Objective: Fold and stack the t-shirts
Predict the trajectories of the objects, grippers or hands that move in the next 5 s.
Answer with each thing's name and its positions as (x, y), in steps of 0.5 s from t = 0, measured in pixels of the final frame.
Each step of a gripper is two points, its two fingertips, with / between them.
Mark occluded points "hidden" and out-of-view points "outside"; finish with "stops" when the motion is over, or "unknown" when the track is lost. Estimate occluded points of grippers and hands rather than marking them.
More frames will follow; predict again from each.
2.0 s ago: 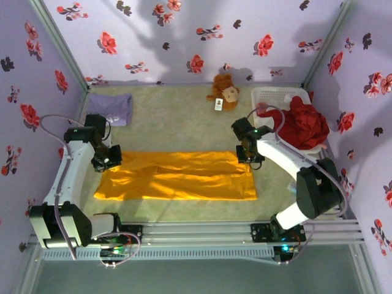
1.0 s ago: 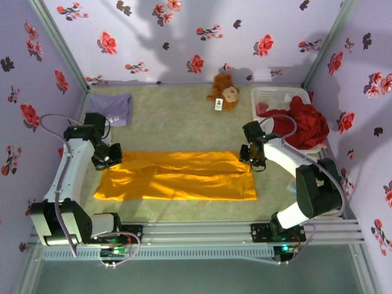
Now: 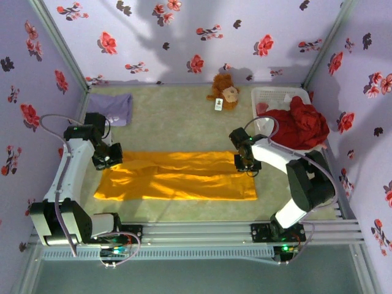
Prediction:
robot's left gripper: (119, 164)/(119, 163) (118, 157)/(118, 157) (115, 142)/(115, 142) (113, 146)/(113, 146) (115, 159)/(116, 159) (119, 173)/(119, 173) (122, 187)/(122, 187) (120, 173)/(131, 170) (135, 164)/(145, 159) (139, 174)/(147, 170) (158, 192)/(166, 187)
robot's right gripper: (243, 169)/(249, 169) (245, 159)/(245, 159) (248, 144)/(249, 144) (251, 158)/(251, 157) (245, 164)/(255, 163) (241, 163)/(249, 162) (240, 162)/(248, 162) (236, 159)/(245, 158) (237, 159)/(247, 158) (238, 158)/(248, 158) (240, 162)/(250, 161)

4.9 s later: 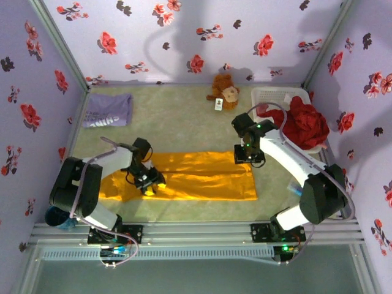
orange t-shirt: (176, 176) (176, 176) (176, 176) (180, 174) (195, 164) (197, 162) (196, 162) (195, 156) (193, 155) (189, 158) (186, 160)
robot's left gripper: (155, 192)/(164, 187) (150, 172)/(151, 171) (140, 177)/(141, 177) (146, 172)/(146, 172) (158, 144)/(158, 144) (154, 136)/(155, 136) (145, 141)/(145, 141) (149, 124)/(150, 124) (155, 106)/(155, 106) (149, 116)/(149, 116) (158, 125)/(158, 125)
robot's right gripper: (240, 161)/(250, 161) (236, 163)/(246, 162) (228, 167)/(228, 167) (229, 171)/(230, 171) (235, 177)/(235, 177) (240, 181)/(240, 181) (224, 180)/(224, 180) (217, 181)/(218, 181) (202, 182)/(203, 182) (189, 191)/(189, 191) (188, 191)/(188, 191)

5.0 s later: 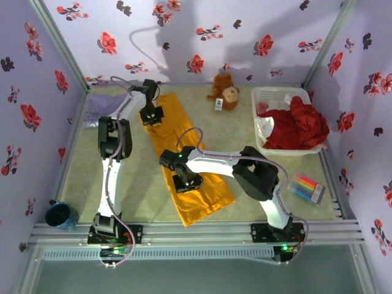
orange t-shirt: (186, 160) (183, 157) (183, 154) (183, 154) (183, 154) (183, 154) (183, 154) (183, 154) (183, 157) (183, 155) (182, 145)
robot's left gripper: (158, 125)/(158, 125) (171, 114)/(171, 114) (180, 101)/(182, 100) (153, 107)/(160, 103) (145, 184)/(153, 180) (151, 211)/(160, 207) (152, 211)/(160, 208) (156, 210)/(161, 208) (159, 209)/(159, 209) (159, 214)/(159, 213) (162, 177)/(162, 177)
robot's right gripper: (188, 191)/(188, 191) (178, 186)/(178, 186) (173, 178)/(174, 178) (190, 177)/(199, 175) (215, 196)/(226, 197) (207, 200)/(217, 202) (207, 204)/(216, 205) (208, 205)/(214, 206) (210, 205)/(211, 205) (213, 208)/(213, 209) (210, 171)/(210, 171)

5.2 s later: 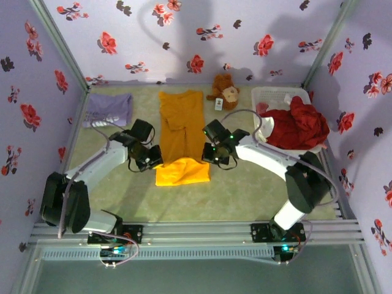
orange t-shirt: (182, 142) (181, 137) (182, 133) stops
robot's left gripper: (161, 164)/(161, 164) (158, 149)/(158, 149) (160, 136)/(160, 136) (161, 133)/(161, 133) (161, 132)/(161, 132) (155, 128)/(161, 124) (155, 143)/(159, 139) (160, 162)/(163, 160) (157, 154)/(161, 152) (164, 142)/(164, 142) (165, 151)/(165, 150)
robot's right gripper: (208, 160)/(208, 160) (204, 144)/(204, 144) (206, 136)/(206, 136) (207, 133)/(208, 133) (208, 132)/(208, 132) (203, 124)/(210, 126) (204, 139)/(211, 141) (201, 160)/(208, 162) (201, 151)/(209, 153) (198, 141)/(198, 142) (200, 150)/(200, 151)

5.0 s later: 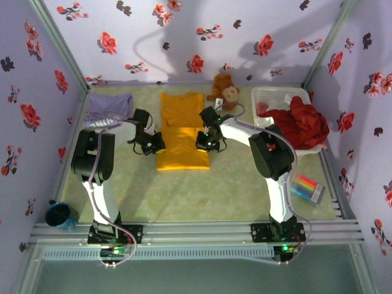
orange t-shirt: (183, 133) (184, 152) (183, 162) (183, 162) (183, 162) (183, 162) (183, 162) (183, 164) (184, 168) (185, 159) (184, 152)
robot's left gripper: (165, 150)/(165, 150) (166, 171)/(166, 171) (155, 186)/(159, 184) (151, 202)/(157, 198) (154, 206)/(160, 202) (157, 206)/(160, 203) (162, 200)/(162, 200) (160, 204)/(160, 204) (156, 205)/(157, 205) (162, 177)/(163, 176) (160, 149)/(160, 149)
robot's right gripper: (200, 150)/(200, 150) (201, 171)/(201, 171) (204, 179)/(209, 180) (214, 195)/(222, 197) (208, 197)/(216, 199) (210, 200)/(216, 201) (211, 199)/(212, 199) (210, 207)/(211, 207) (210, 206)/(211, 206) (211, 181)/(211, 182) (205, 155)/(206, 155)

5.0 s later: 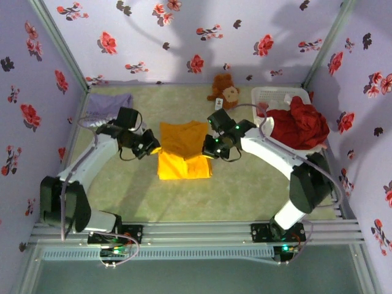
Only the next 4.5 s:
orange t-shirt: (184, 152) (183, 149) (181, 145) (182, 142) (182, 139) (183, 137) stops
robot's left gripper: (160, 148)/(160, 148) (160, 136)/(161, 135) (160, 127)/(160, 127) (162, 117)/(162, 117) (161, 115)/(161, 115) (162, 113)/(162, 113) (160, 117)/(165, 111) (159, 117)/(164, 111) (163, 128)/(167, 121) (154, 125)/(165, 119)
robot's right gripper: (205, 155)/(206, 155) (201, 144)/(201, 144) (202, 136)/(202, 136) (202, 126)/(203, 126) (206, 125)/(206, 125) (207, 123)/(208, 123) (204, 115)/(212, 120) (199, 116)/(206, 120) (199, 110)/(206, 113) (211, 115)/(219, 119)

